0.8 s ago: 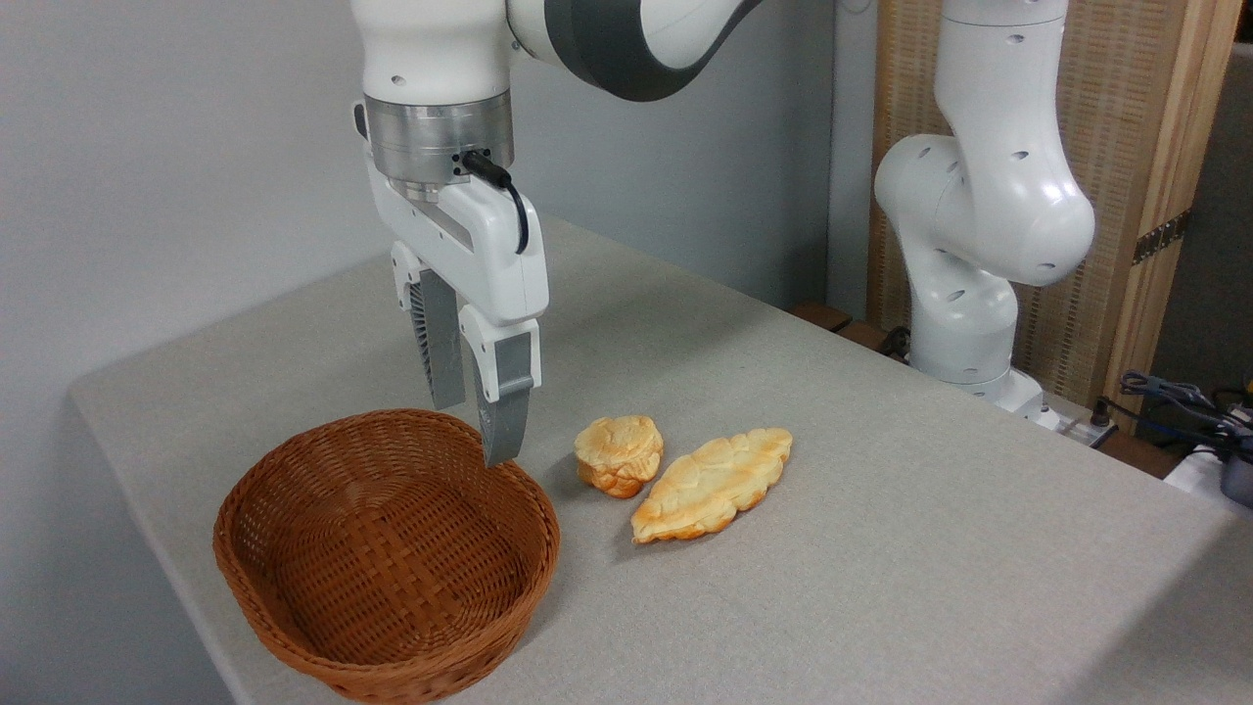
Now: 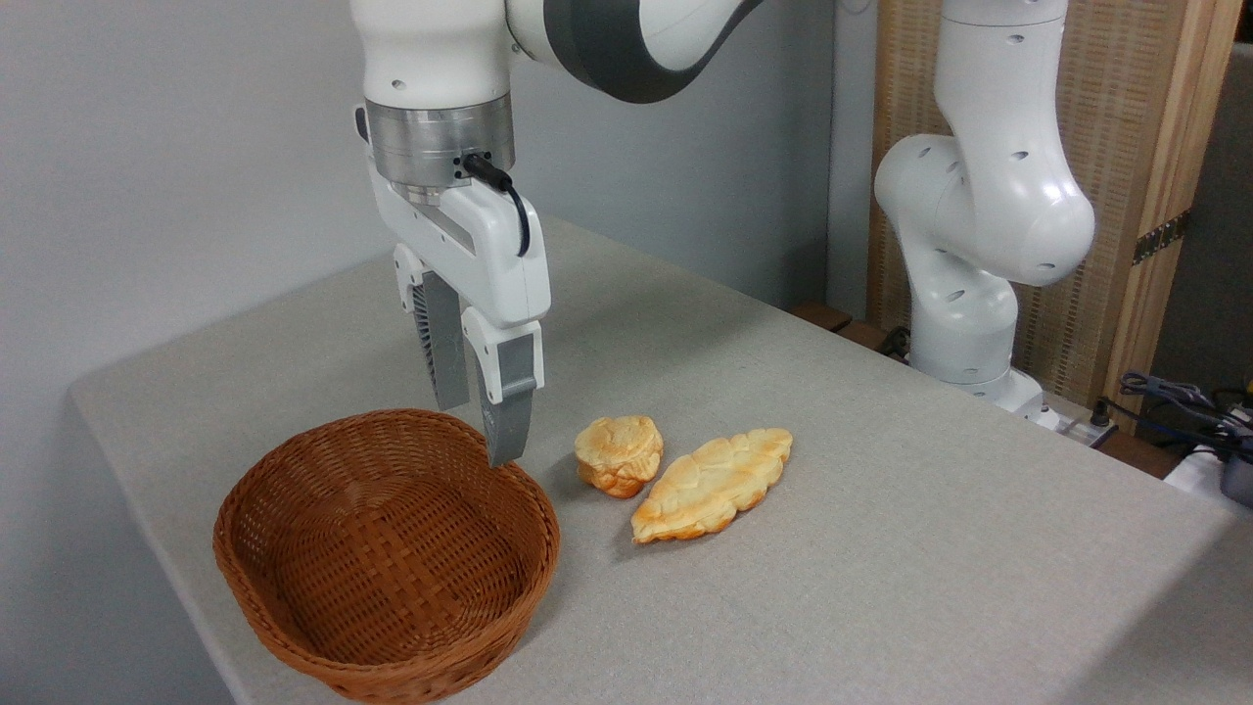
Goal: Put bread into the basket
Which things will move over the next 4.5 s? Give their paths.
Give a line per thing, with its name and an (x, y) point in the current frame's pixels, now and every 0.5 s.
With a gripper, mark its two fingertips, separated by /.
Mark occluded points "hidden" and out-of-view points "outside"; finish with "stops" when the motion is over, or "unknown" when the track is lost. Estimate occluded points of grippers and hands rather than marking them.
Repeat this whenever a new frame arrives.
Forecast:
small round bread roll: (619, 454) (619, 454) (619, 454) (617, 454) (615, 454) (615, 454) (598, 440) (543, 430) (454, 463) (401, 523)
white two-finger gripper: (503, 462)/(450, 407) (550, 448)/(495, 396) (597, 447)/(565, 399) (634, 459)/(612, 407) (639, 467)/(622, 411) (634, 473)/(621, 419) (612, 450)/(602, 406) (559, 434)/(551, 396) (490, 456)/(484, 412) (468, 497)/(460, 441)

